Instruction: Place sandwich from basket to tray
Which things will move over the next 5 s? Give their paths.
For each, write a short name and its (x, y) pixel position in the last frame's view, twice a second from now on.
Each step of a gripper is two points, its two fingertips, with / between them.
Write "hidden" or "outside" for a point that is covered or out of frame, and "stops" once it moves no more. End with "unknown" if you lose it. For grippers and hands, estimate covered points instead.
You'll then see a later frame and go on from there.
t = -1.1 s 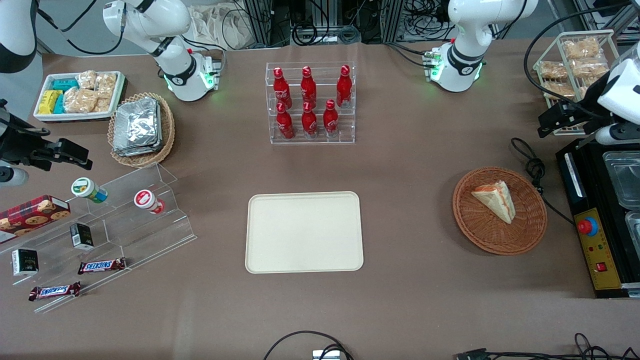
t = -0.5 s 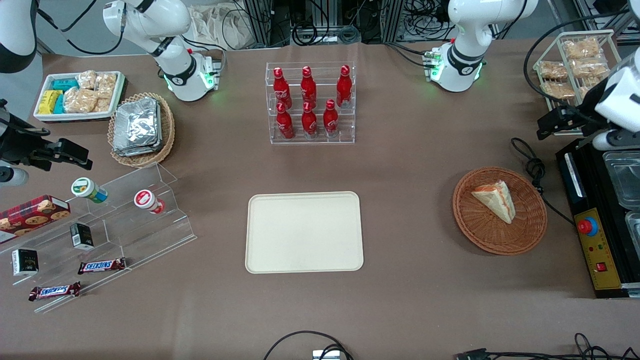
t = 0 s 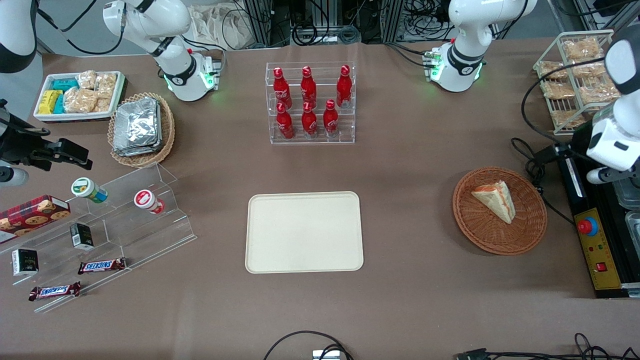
triangular sandwich: (497, 200) (497, 200) (497, 200) (497, 201) (498, 203) (498, 203) (497, 201) (484, 197) (448, 200) (407, 208) (371, 218)
gripper: (537, 163)/(571, 155) (520, 180)/(545, 164) (507, 188)/(527, 171) (495, 200)/(511, 182) (483, 204)/(499, 187) (484, 202)/(493, 191) (490, 195)/(494, 191) (480, 183)/(486, 182) (448, 181)/(454, 181) (407, 188)/(413, 188) (360, 199)/(366, 199)

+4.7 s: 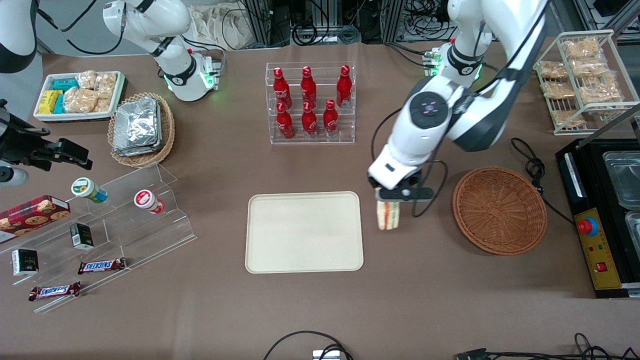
triangular sandwich: (388, 212) (357, 223) (343, 226) (341, 225) stops
gripper: (384, 191)/(390, 191) (349, 206)/(354, 206) (337, 212)/(342, 212) (335, 212)/(341, 213) (327, 214)/(350, 215) (335, 224)/(364, 222) (372, 224)/(405, 215) (455, 226)/(490, 209) (475, 226)/(511, 208) (505, 214)/(542, 200) (550, 166)/(591, 160)

